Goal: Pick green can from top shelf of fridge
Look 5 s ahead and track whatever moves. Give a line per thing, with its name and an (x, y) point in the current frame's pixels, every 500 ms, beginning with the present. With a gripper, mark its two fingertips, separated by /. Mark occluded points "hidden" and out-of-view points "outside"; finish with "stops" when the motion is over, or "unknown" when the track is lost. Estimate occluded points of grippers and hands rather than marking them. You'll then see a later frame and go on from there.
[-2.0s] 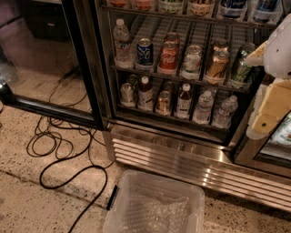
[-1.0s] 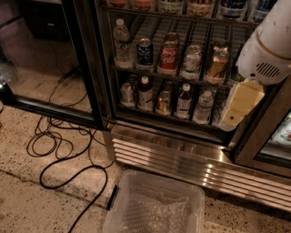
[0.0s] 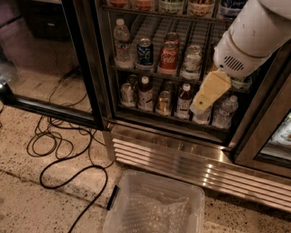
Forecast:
robot gripper: (195, 111)/(224, 66) (189, 105)/(222, 66) (183, 98)/(220, 66) (178, 90)/(219, 64) (172, 81)/(220, 59) (166, 72)/(221, 54) (160, 66)/(217, 50) (155, 51)/(219, 45) (156, 38)/(217, 42) (155, 36)/(218, 41) (147, 27)/(208, 34)

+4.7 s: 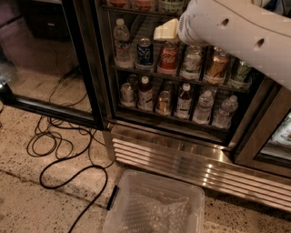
robot gripper: (155, 35)/(217, 41) (142, 23)/(203, 30) (138, 16)/(198, 24) (139, 12)/(198, 20) (139, 8)/(198, 16) (143, 4)/(198, 11) (147, 2)/(199, 7) (151, 1)/(199, 4) (155, 1)/(195, 3) (158, 0)/(190, 3) outside

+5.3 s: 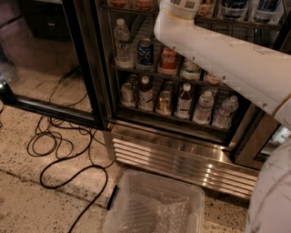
green soda can: hidden hidden hidden hidden hidden (174, 0) (176, 1) (181, 9) (175, 26) (171, 35) (169, 59)
robot gripper: outside outside outside outside outside outside outside outside (162, 17)/(189, 27) (158, 26)/(185, 37) (156, 49)/(182, 61)

